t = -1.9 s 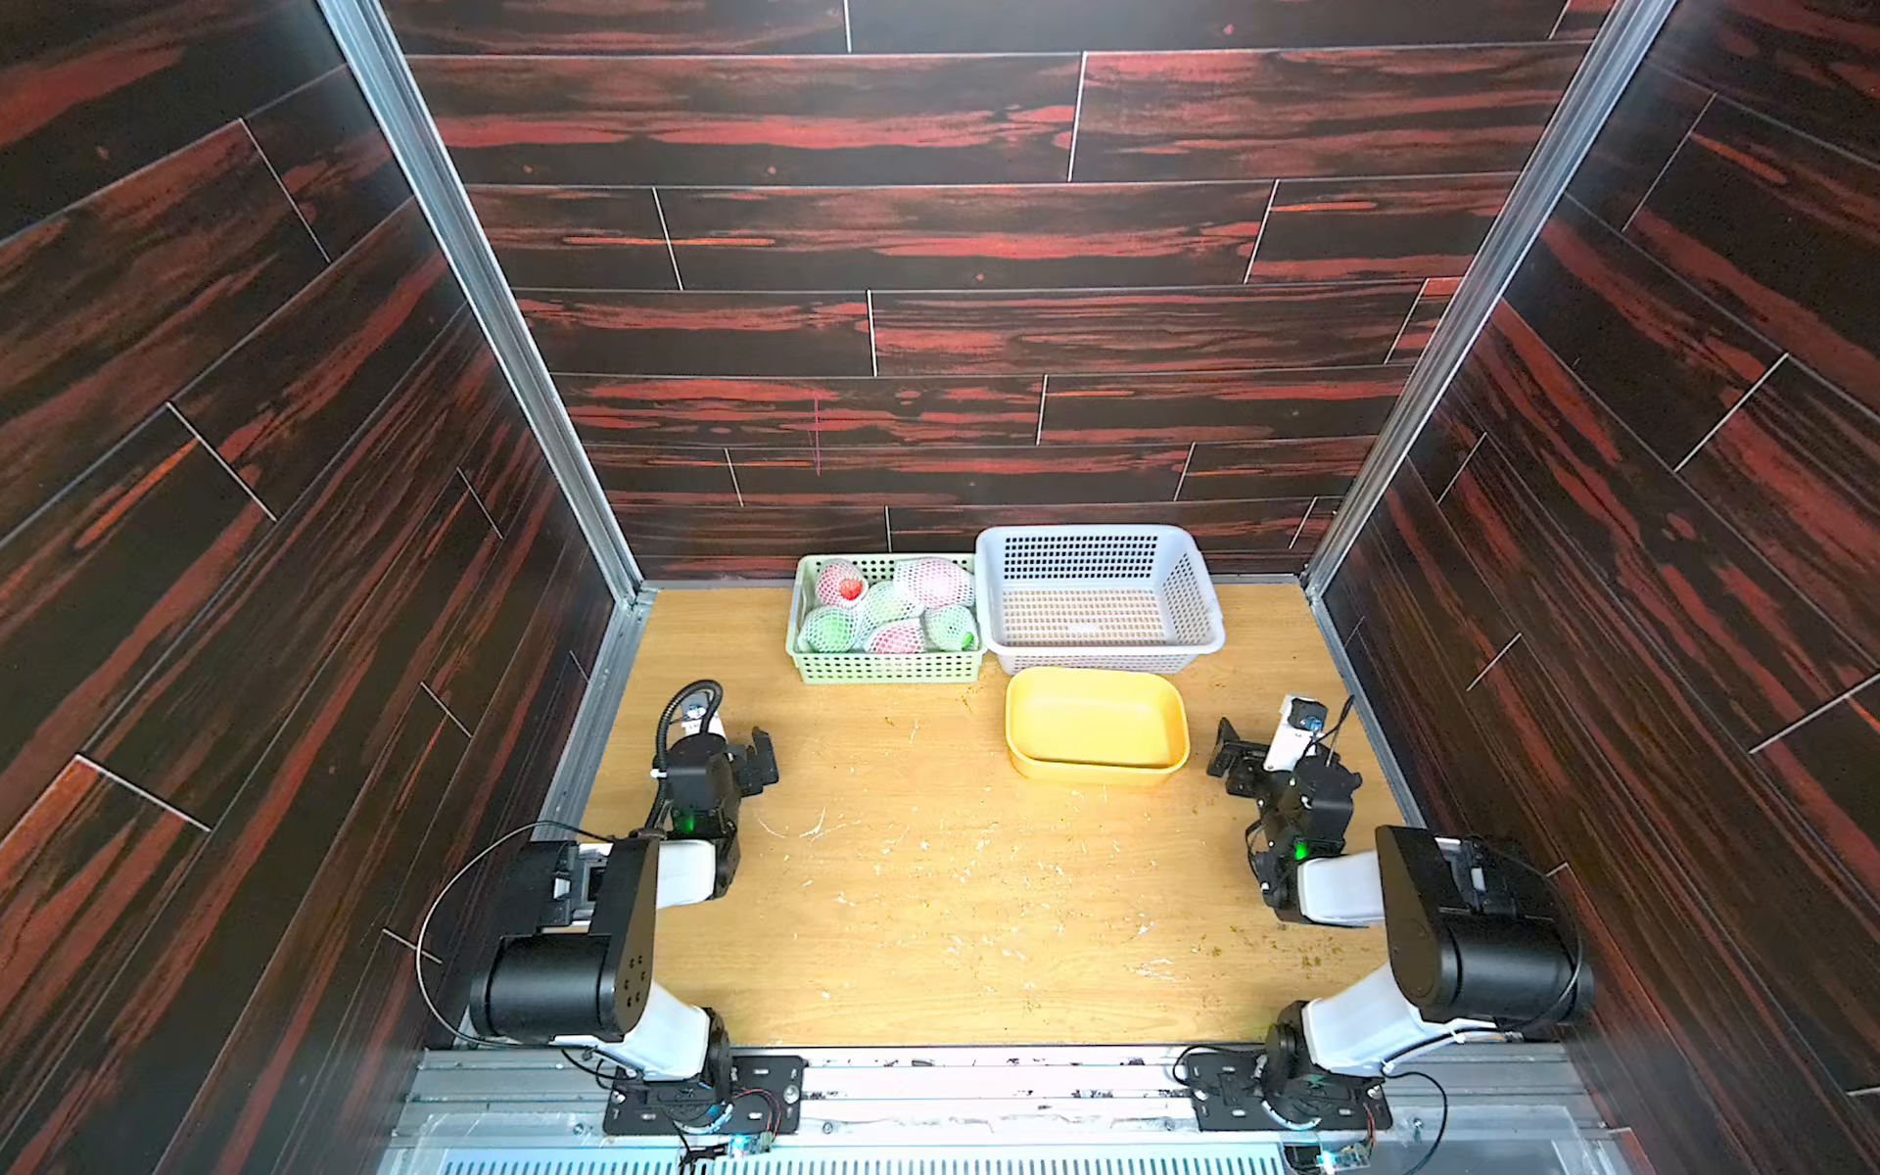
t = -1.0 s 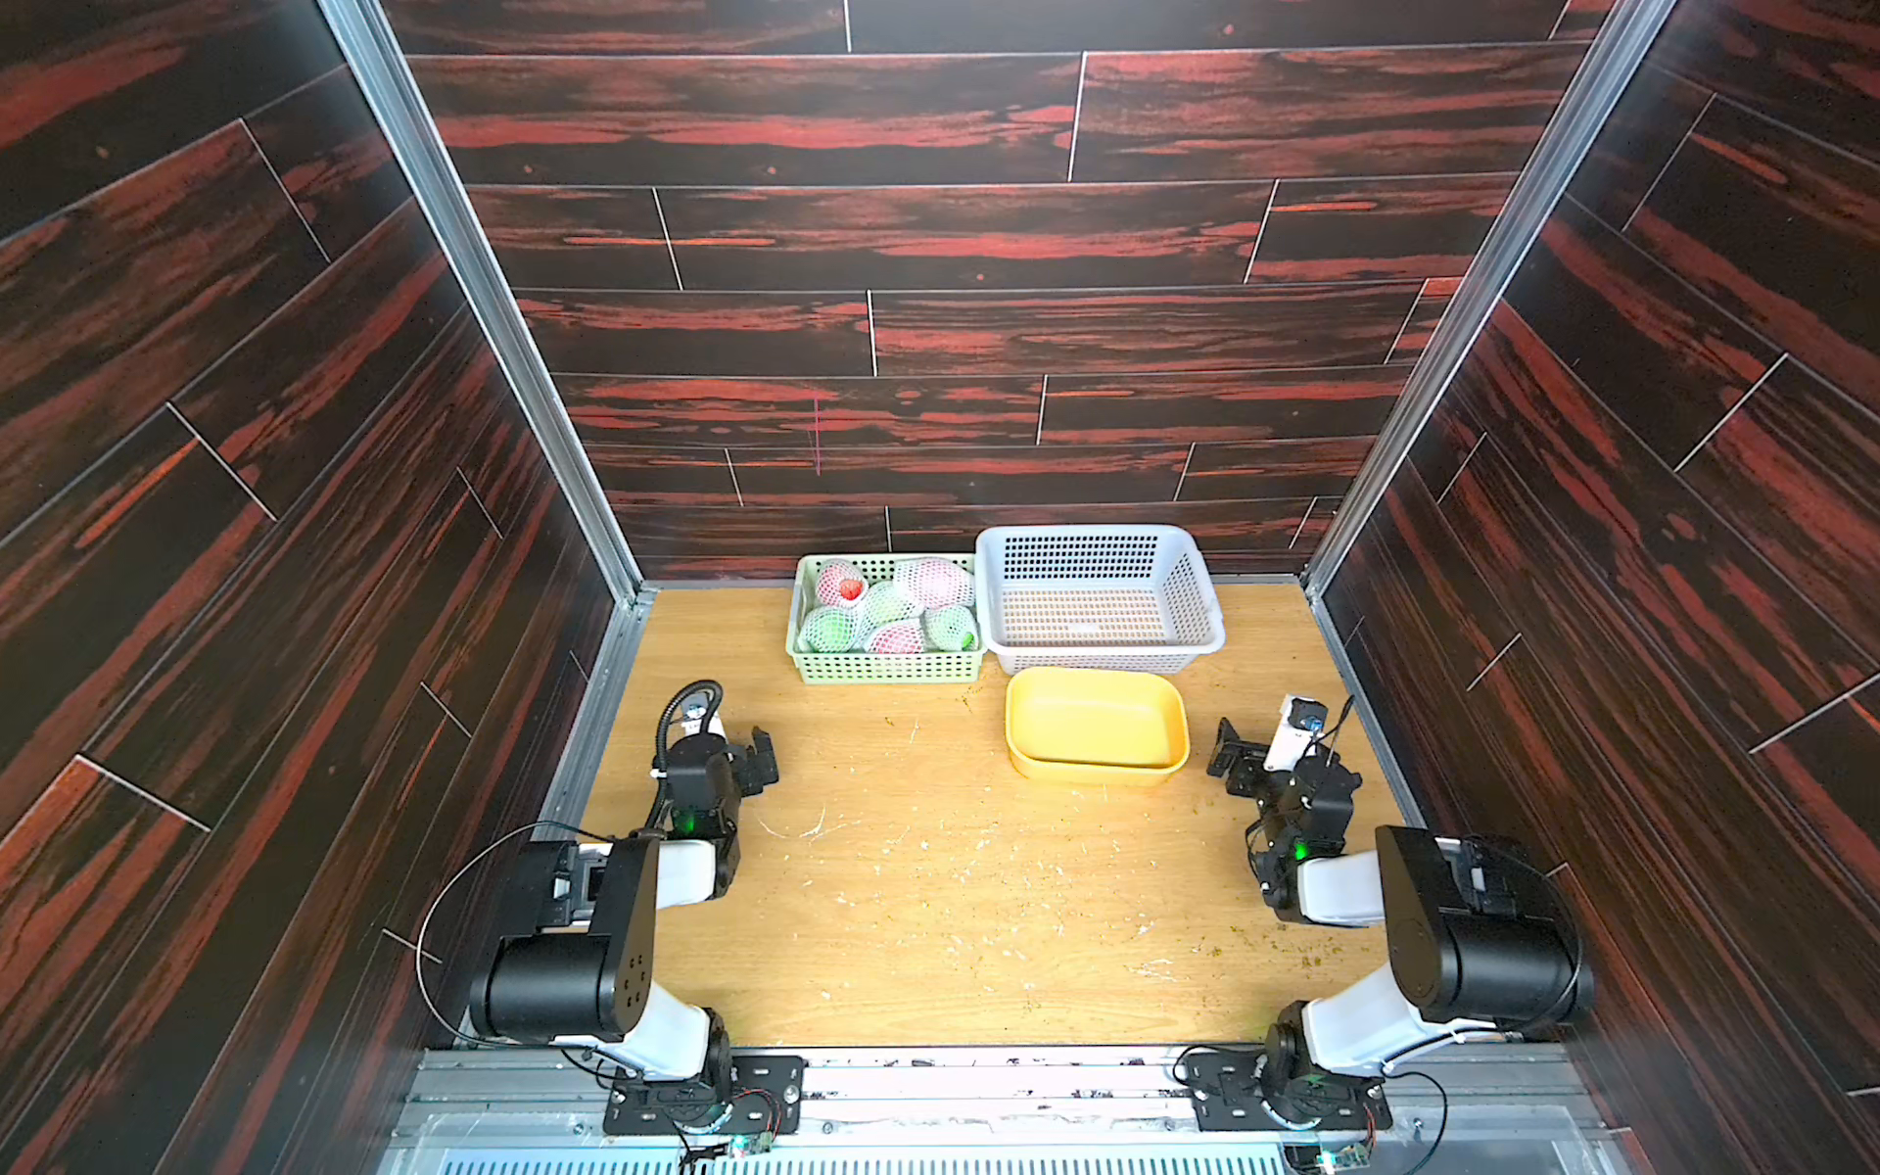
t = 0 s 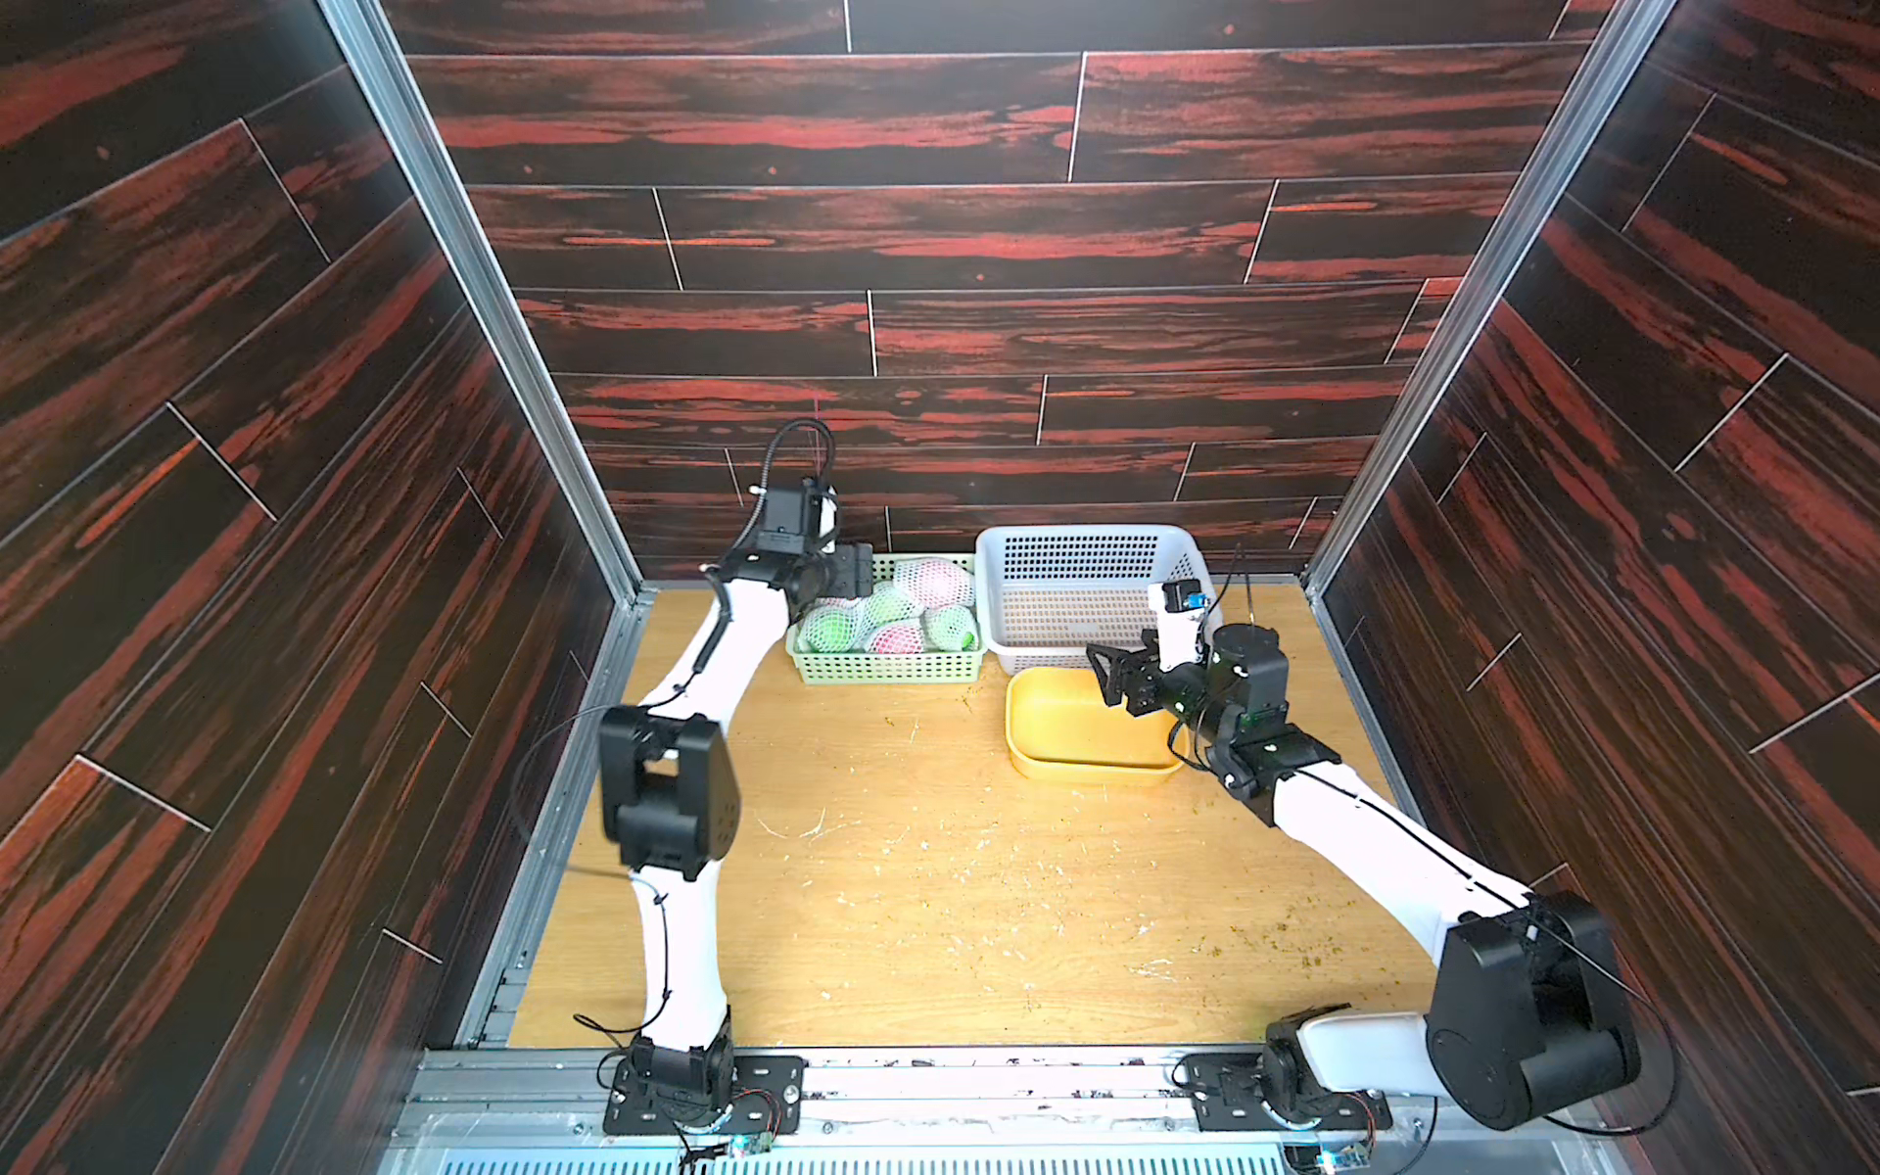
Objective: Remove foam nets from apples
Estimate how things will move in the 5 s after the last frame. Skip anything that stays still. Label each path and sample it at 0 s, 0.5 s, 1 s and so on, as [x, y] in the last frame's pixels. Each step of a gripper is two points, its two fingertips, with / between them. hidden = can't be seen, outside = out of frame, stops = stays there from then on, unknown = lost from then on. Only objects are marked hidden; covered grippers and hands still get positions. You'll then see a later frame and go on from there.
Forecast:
red apple: [843, 587] [843, 587] [843, 587] hidden hidden hidden hidden hidden hidden hidden [893, 705]
white foam net: [840, 585] [840, 585] [840, 585] hidden hidden hidden hidden hidden hidden hidden [893, 705]
robot's left gripper: [809, 565]/[868, 565] [811, 549]/[869, 553] [811, 559]/[869, 565] [816, 577]/[872, 583] [815, 571]/[871, 576] [821, 569]/[866, 574] [826, 570]/[864, 575] [824, 542]/[861, 547] [829, 550]/[861, 555] [832, 542]/[863, 549] [856, 635]/[892, 646]
robot's right gripper: [1088, 649]/[1141, 635] [1054, 718]/[1102, 700] stops

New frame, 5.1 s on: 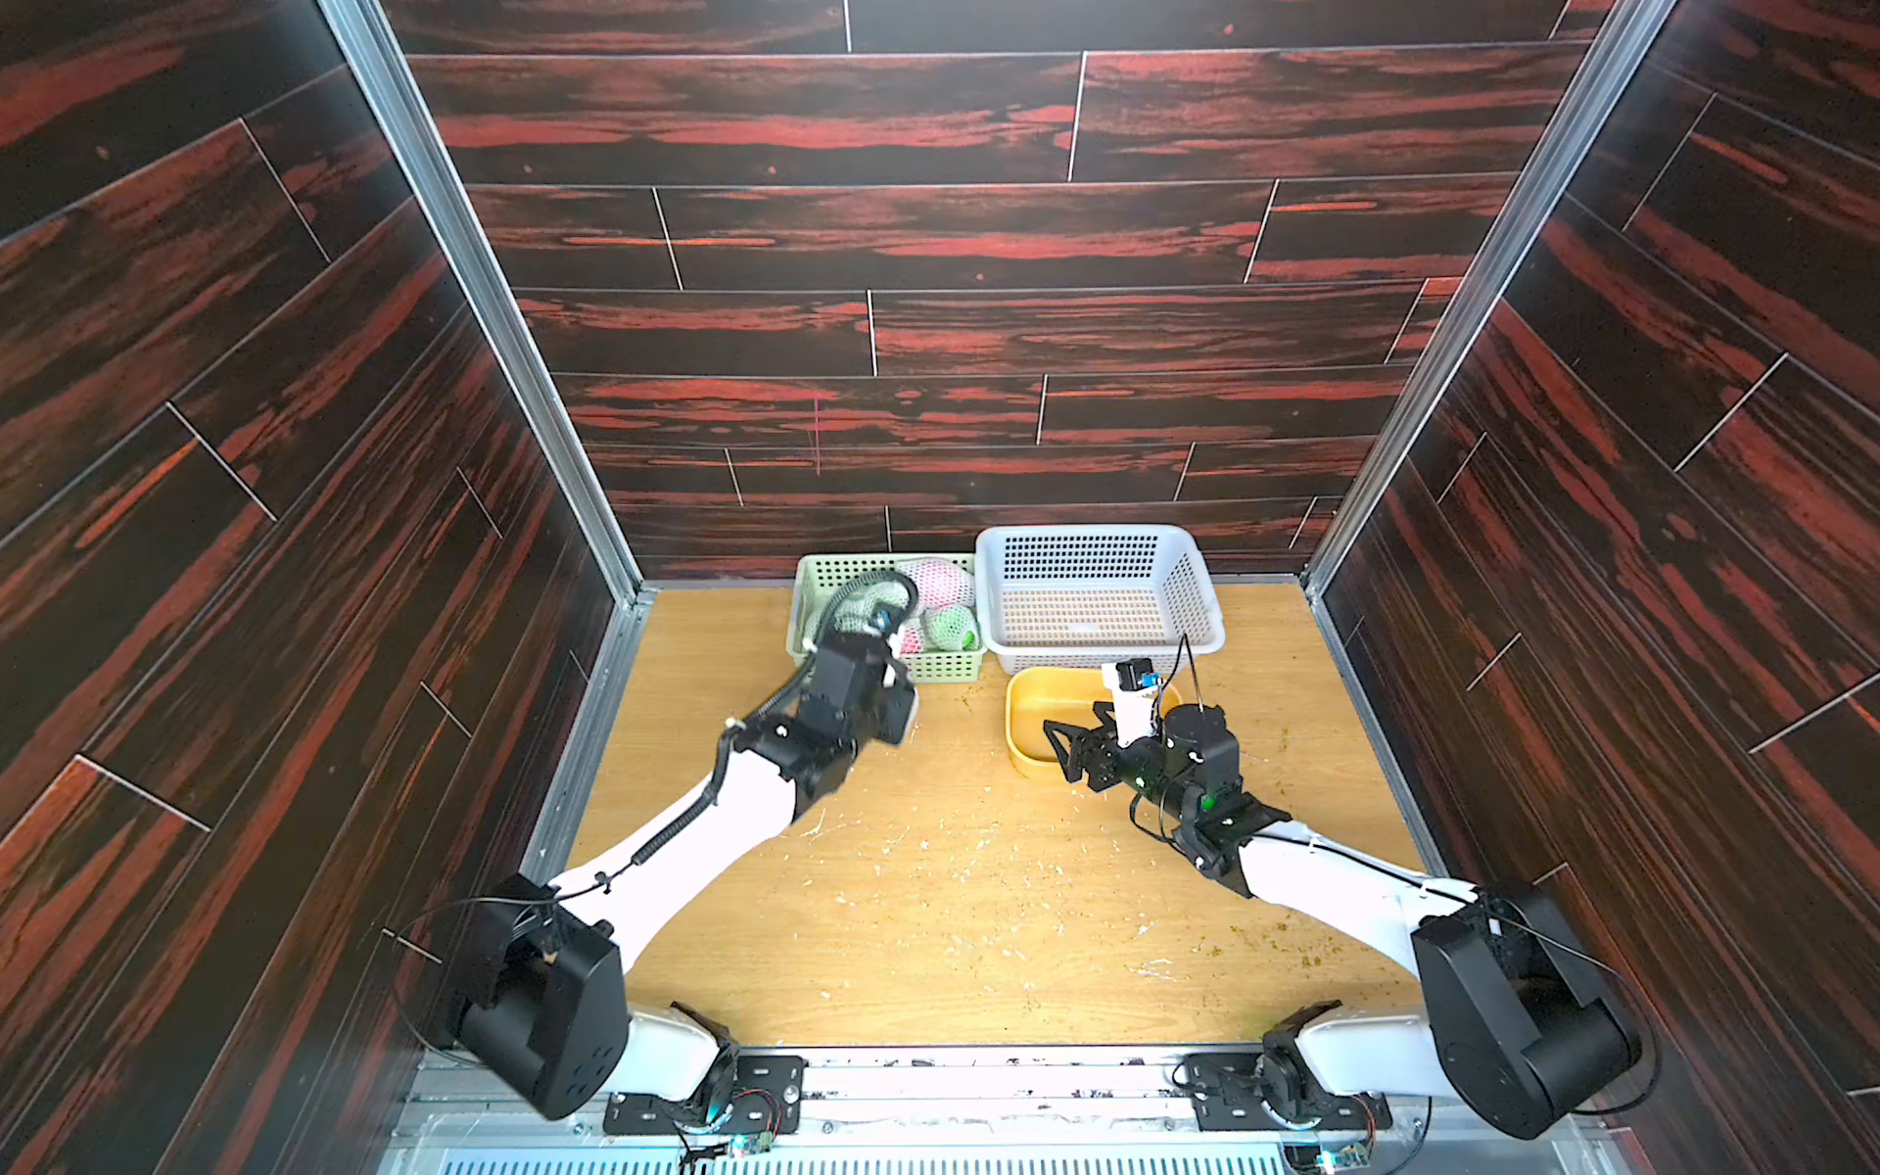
red apple: [893, 705] [932, 803] [907, 811] [882, 812] [884, 817] [884, 817] [896, 814] [916, 814] [911, 805] stops
white foam net: [893, 705] [930, 803] [903, 812] [876, 816] [878, 822] [878, 822] [890, 817] [913, 814] [911, 802] stops
robot's left gripper: [871, 673]/[905, 685] [929, 792]/[960, 811] [877, 754]/[935, 778] [810, 784]/[866, 778] [821, 799]/[870, 791] [820, 803]/[868, 790] [833, 823]/[871, 804] [884, 797]/[898, 792] [892, 783]/[895, 782] [898, 772]/[913, 768] [876, 774]/[919, 769]
robot's right gripper: [1045, 725]/[1093, 708] [1044, 732]/[1091, 716] [1015, 750]/[1056, 729] [925, 764]/[958, 744] [902, 784]/[935, 771] [914, 786]/[946, 769] [927, 763]/[961, 742] [932, 757]/[969, 735] [941, 745]/[981, 723] [962, 760]/[1002, 734] [970, 765]/[1011, 738]

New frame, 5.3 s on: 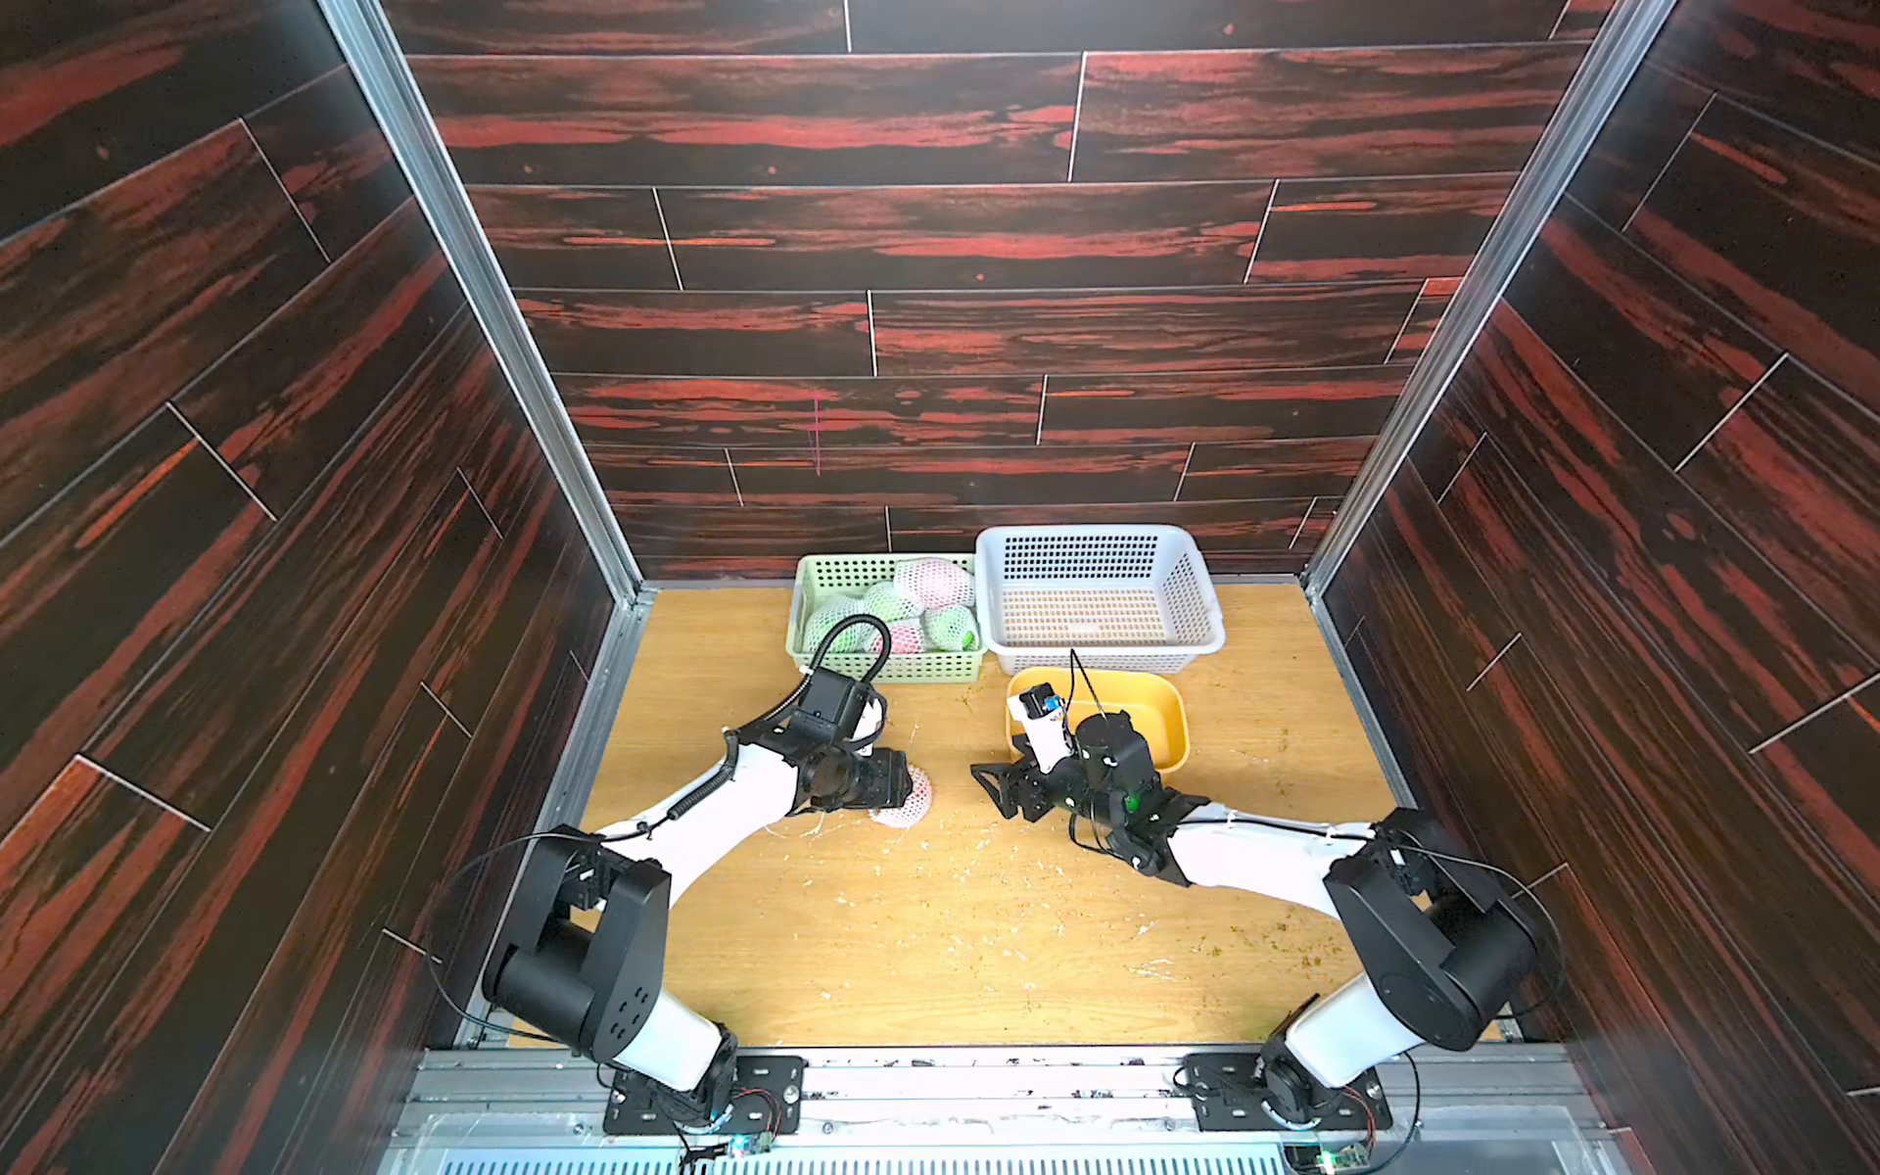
red apple: [905, 793] [910, 788] [922, 782] [934, 775] [947, 783] stops
white foam net: [902, 793] [901, 790] [907, 781] [913, 773] [937, 749] [1003, 703] [1083, 683] [1069, 724] hidden hidden hidden
robot's left gripper: [867, 789]/[911, 788] [873, 789]/[899, 790] [890, 775]/[893, 775] [907, 765]/[910, 766] [919, 770]/[922, 771] [975, 657]/[978, 657] [1082, 688]/[1084, 688] [1049, 684]/[1087, 697] [826, 711]/[897, 718] [794, 756]/[867, 760] [801, 762]/[873, 768]
robot's right gripper: [973, 768]/[1014, 741] [975, 765]/[1016, 738] [976, 764]/[1017, 737] [975, 765]/[1016, 737] [990, 763]/[1033, 735] [1075, 727]/[1133, 713] [1139, 717]/[1208, 723] [1117, 723]/[1185, 719] [952, 759]/[992, 716] [924, 775]/[971, 738] [922, 795]/[961, 766]

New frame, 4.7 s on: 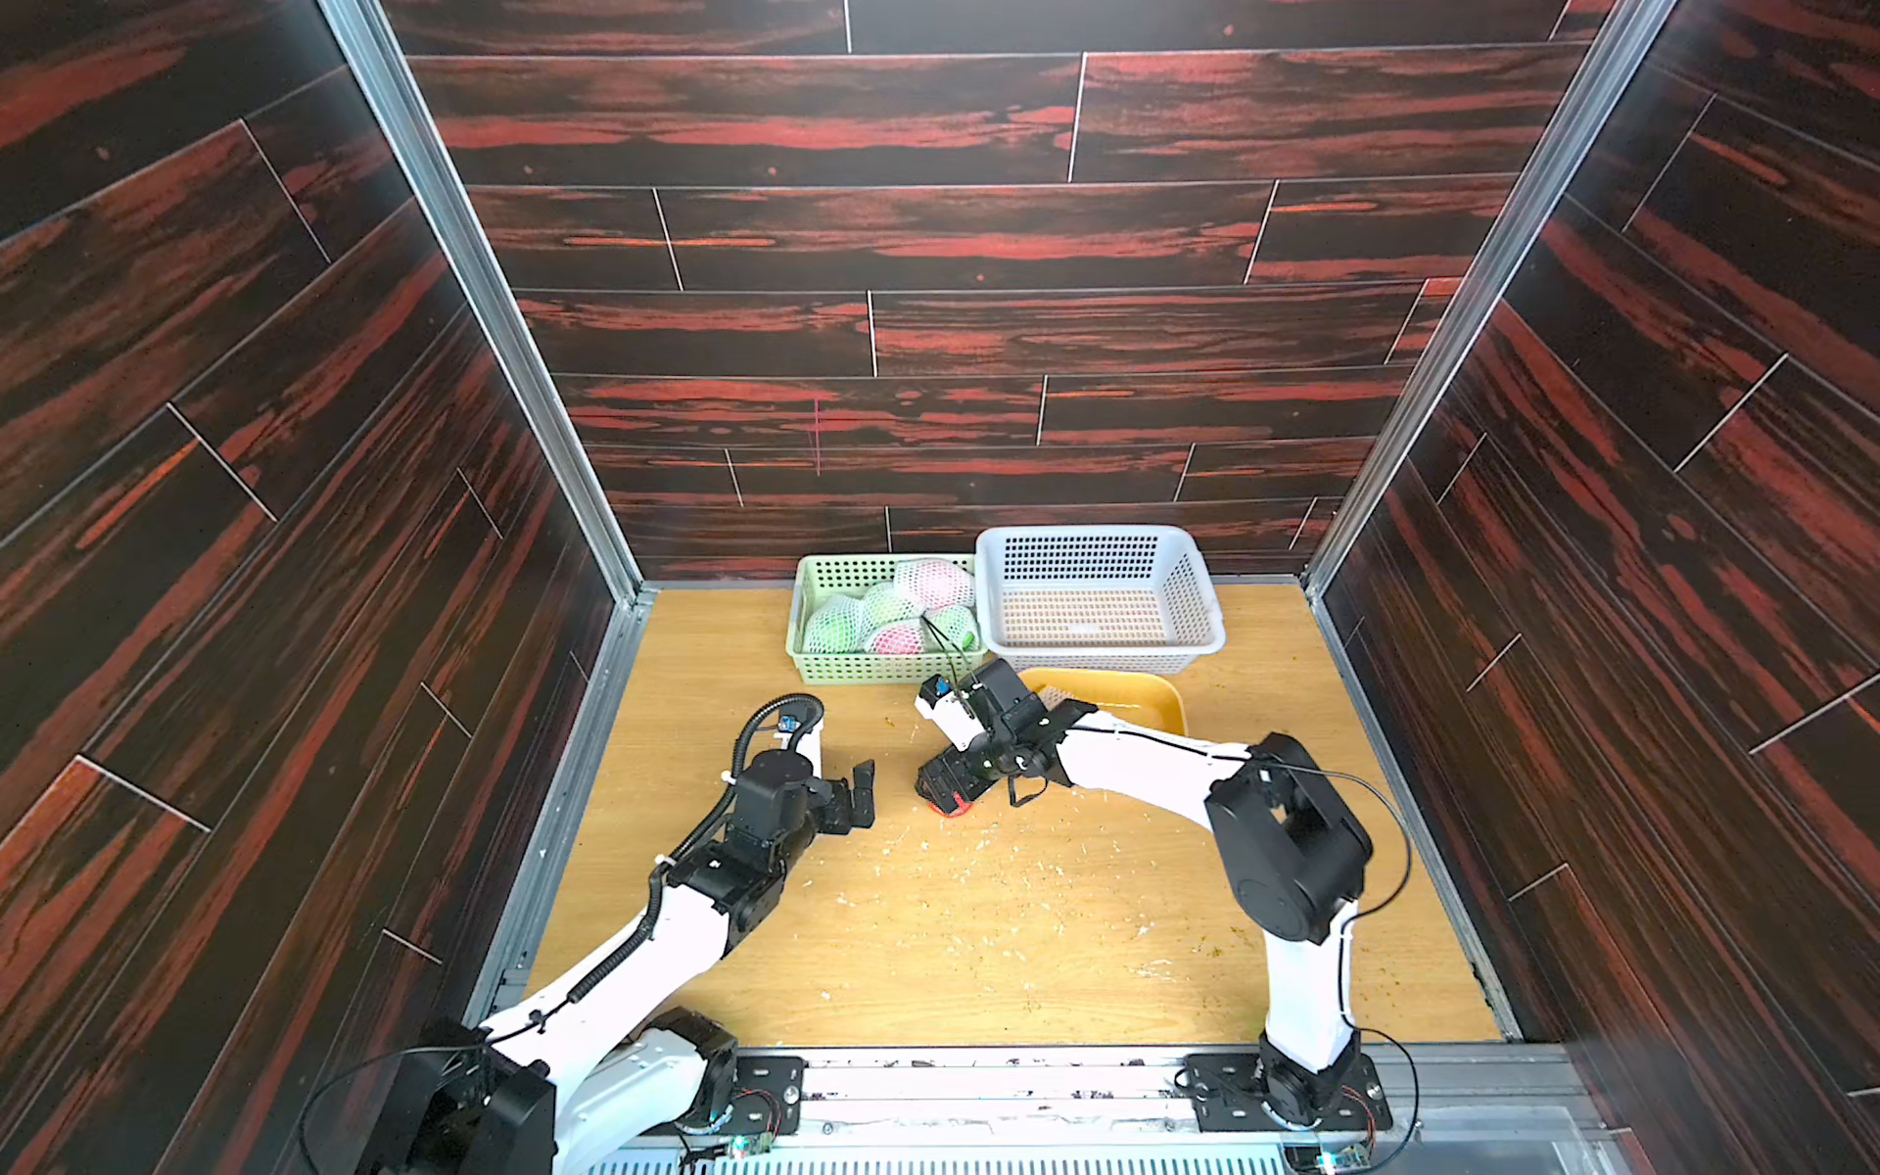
red apple: [952, 787] [948, 789] [943, 770] [1077, 603] [1147, 570] [1145, 585] stops
robot's left gripper: [799, 761]/[872, 766] [802, 760]/[874, 765] [811, 730]/[883, 736] [962, 648]/[1028, 686] [960, 668]/[1024, 702] [907, 665]/[977, 690] [812, 596]/[889, 602] [817, 558]/[878, 560] [800, 584]/[857, 592] [807, 607]/[854, 616] [806, 619]/[858, 630]
robot's right gripper: [920, 788]/[968, 752] [922, 797]/[955, 772] [923, 764]/[949, 746] [1093, 553]/[1126, 554] [1127, 554]/[1161, 554] [1130, 551]/[1185, 548] [1114, 529]/[1173, 527] [1084, 571]/[1139, 564] [998, 762]/[1032, 736] stops

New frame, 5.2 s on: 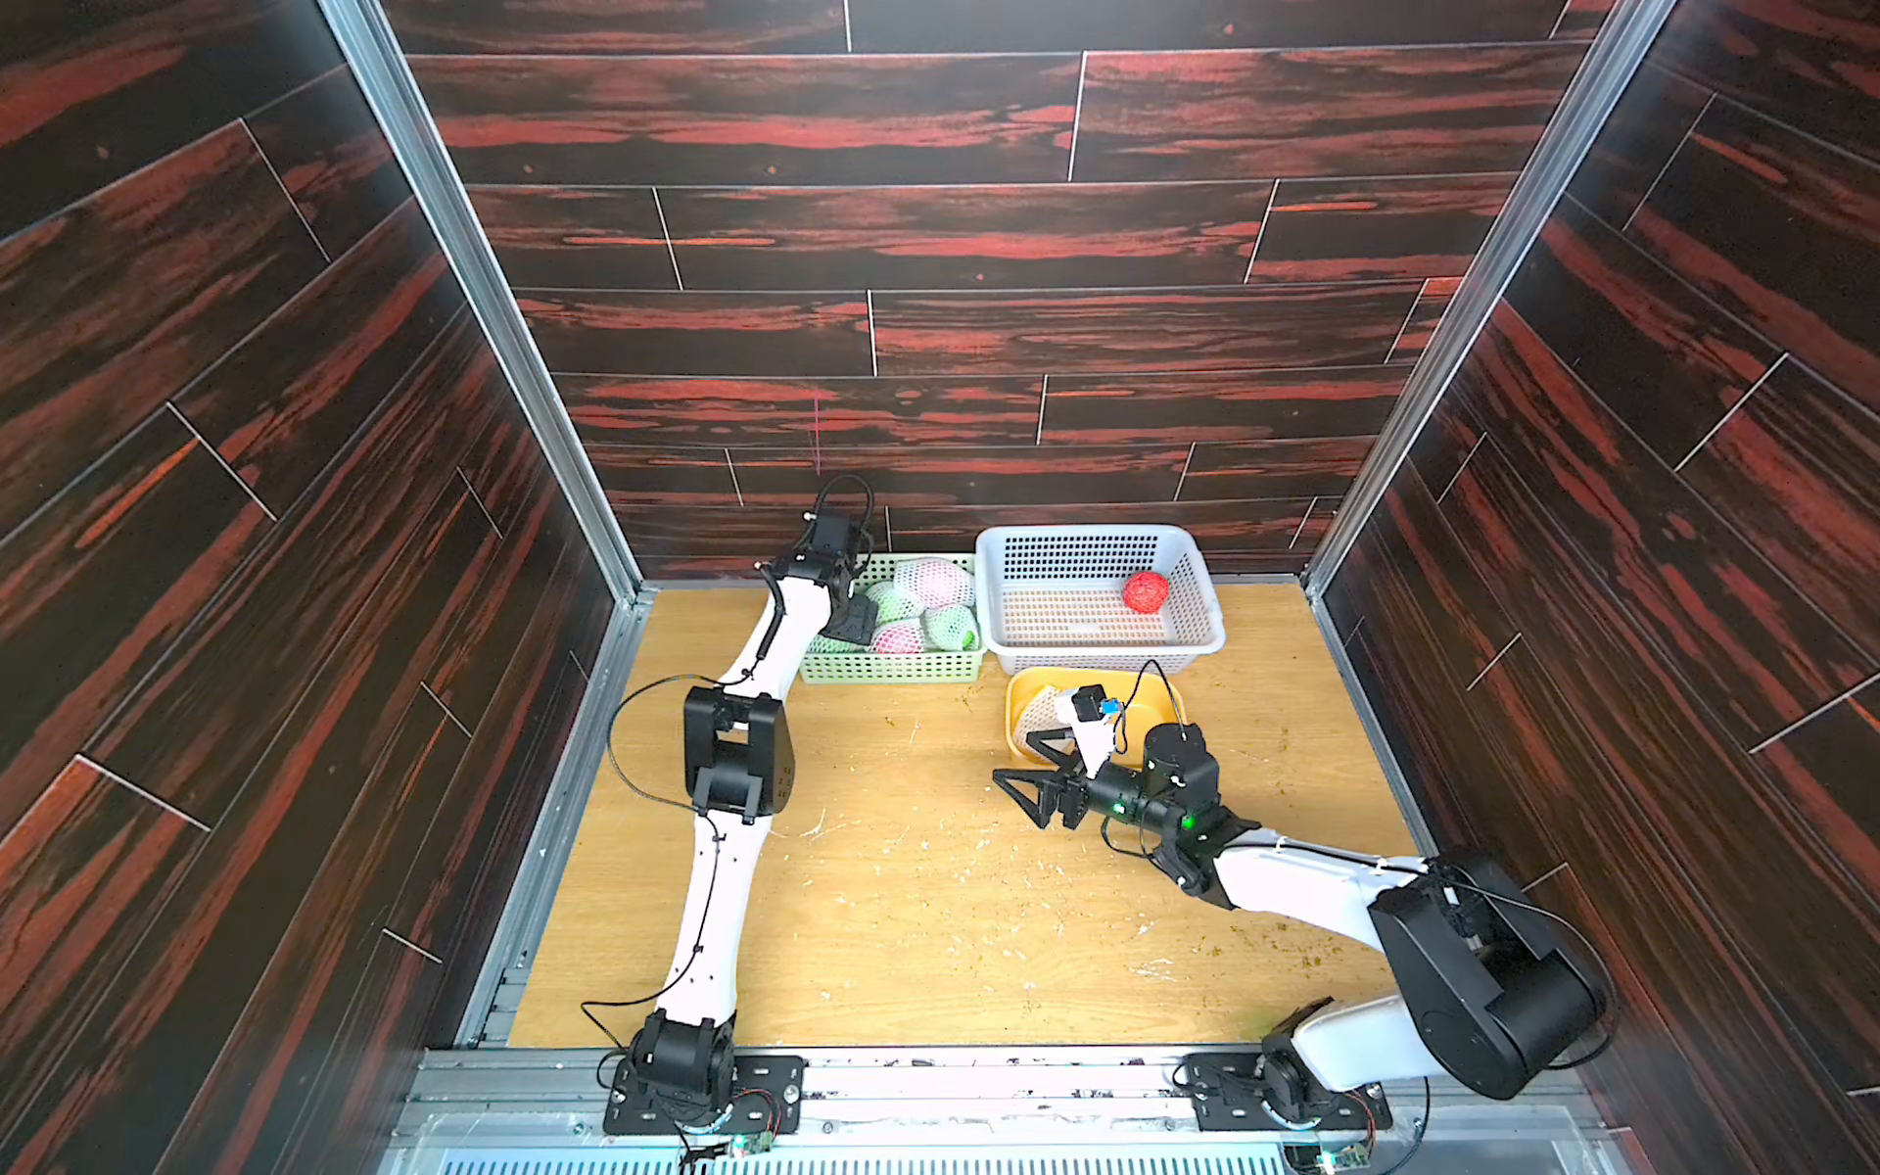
green apple: [831, 626] hidden hidden hidden hidden [834, 622] [883, 709] [939, 804] [955, 840] stops
white foam net: [834, 623] hidden hidden hidden hidden [837, 619] [888, 705] [947, 798] [963, 834] stops
robot's left gripper: [806, 620]/[859, 632] [811, 626]/[862, 637] [815, 628]/[858, 637] [816, 626]/[857, 634] [811, 588]/[854, 595] [810, 585]/[856, 592] [862, 688]/[909, 702] [931, 802]/[967, 829] [931, 814]/[977, 852] [919, 799]/[974, 838] [913, 831]/[966, 865]
robot's right gripper: [995, 775]/[1026, 740] [995, 775]/[1026, 741] [995, 775]/[1027, 741] [996, 774]/[1029, 740] [998, 771]/[1031, 738] [1002, 761]/[1039, 728] [1005, 758]/[1044, 725] [1010, 753]/[1052, 720] stops

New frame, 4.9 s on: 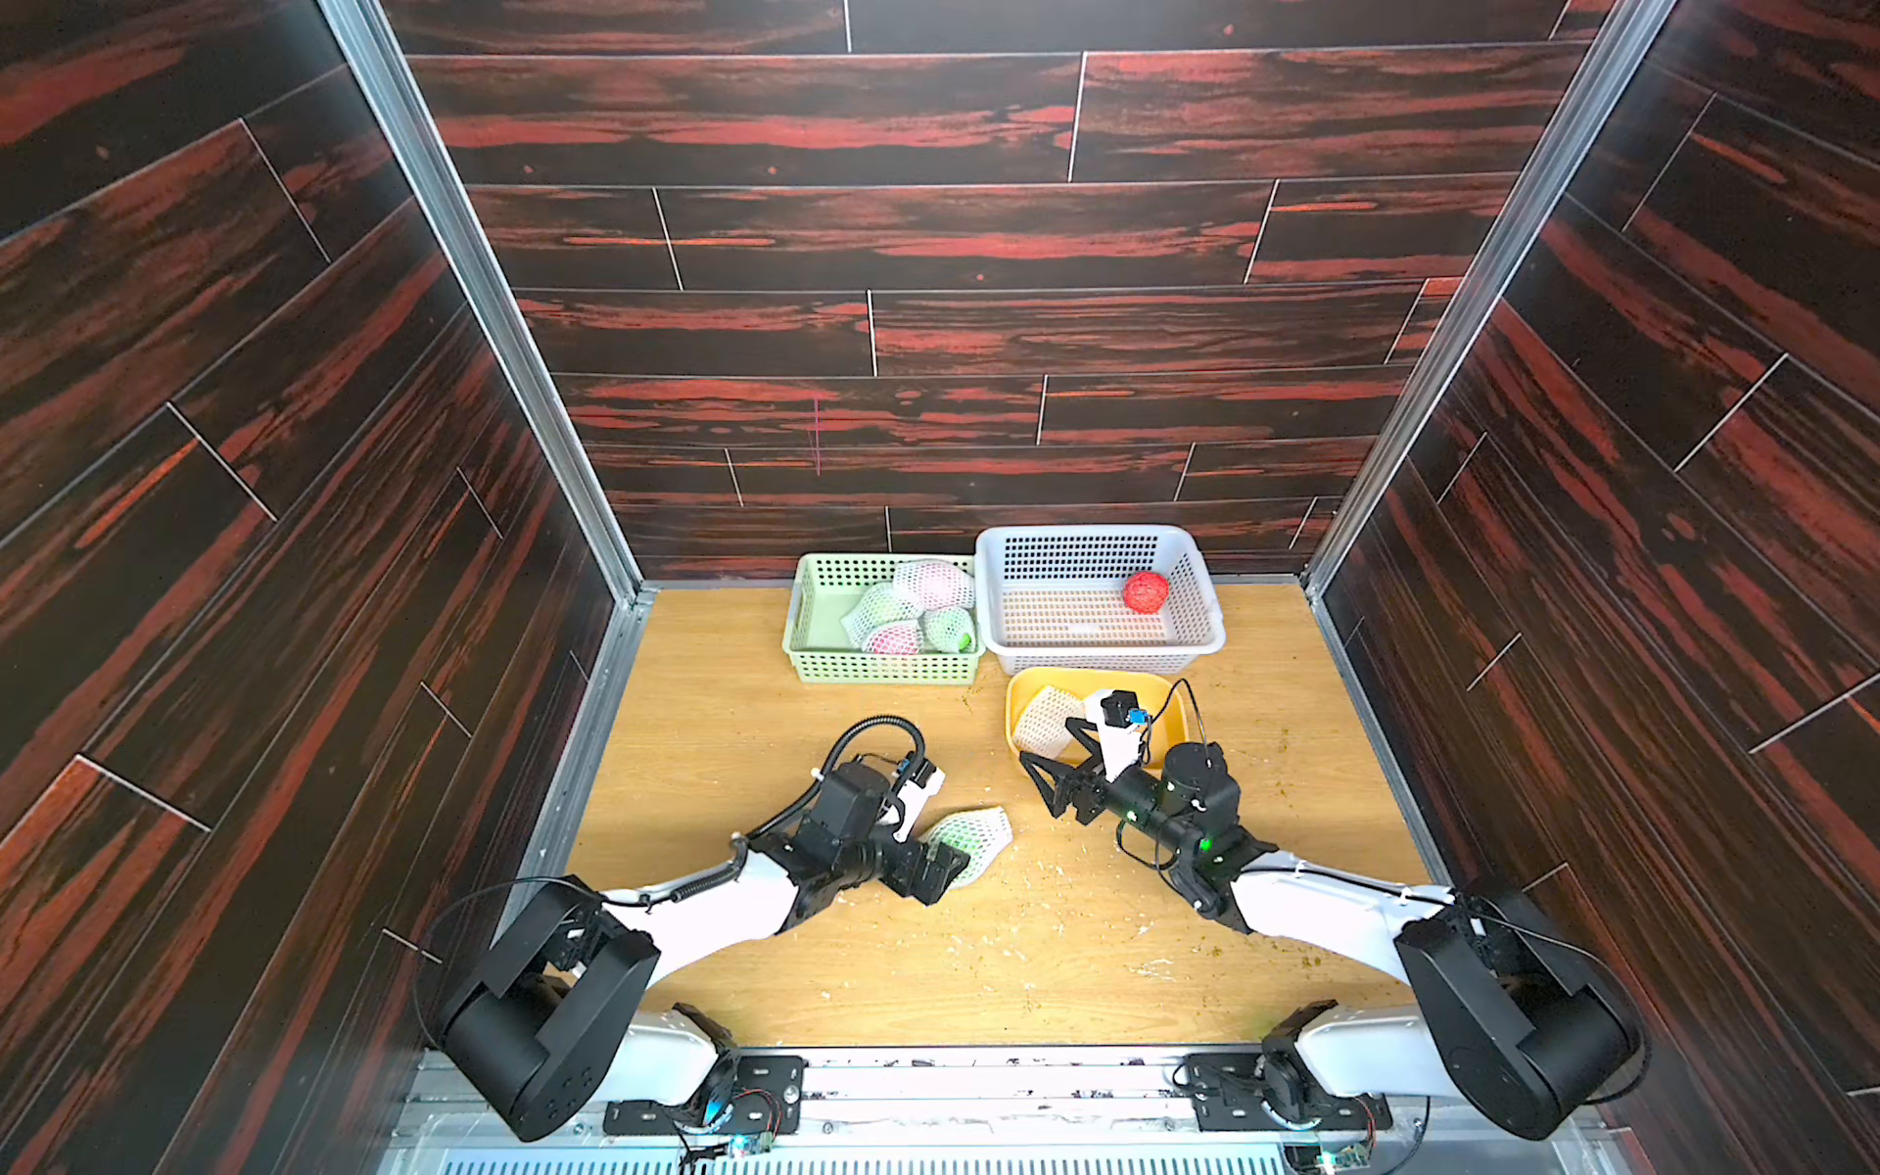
white foam net: [967, 843] [969, 843] [967, 843] [967, 846] [965, 844] [963, 839] [962, 832] [960, 826] [958, 828] [958, 817] [958, 806]
robot's left gripper: [913, 826]/[966, 861] [921, 833]/[973, 866] [918, 793]/[971, 831] [910, 796]/[964, 832] [911, 800]/[965, 836] [905, 792]/[961, 828] [896, 785]/[954, 819] [866, 781]/[930, 809] stops
robot's right gripper: [1021, 756]/[1065, 724] [1020, 758]/[1063, 726] [1008, 767]/[1041, 756] [998, 826]/[1030, 836] [972, 825]/[1001, 839] [968, 816]/[986, 823] [976, 816]/[977, 816] [966, 814]/[967, 813] [964, 804]/[965, 802] [964, 791]/[965, 790] [966, 777]/[968, 776]

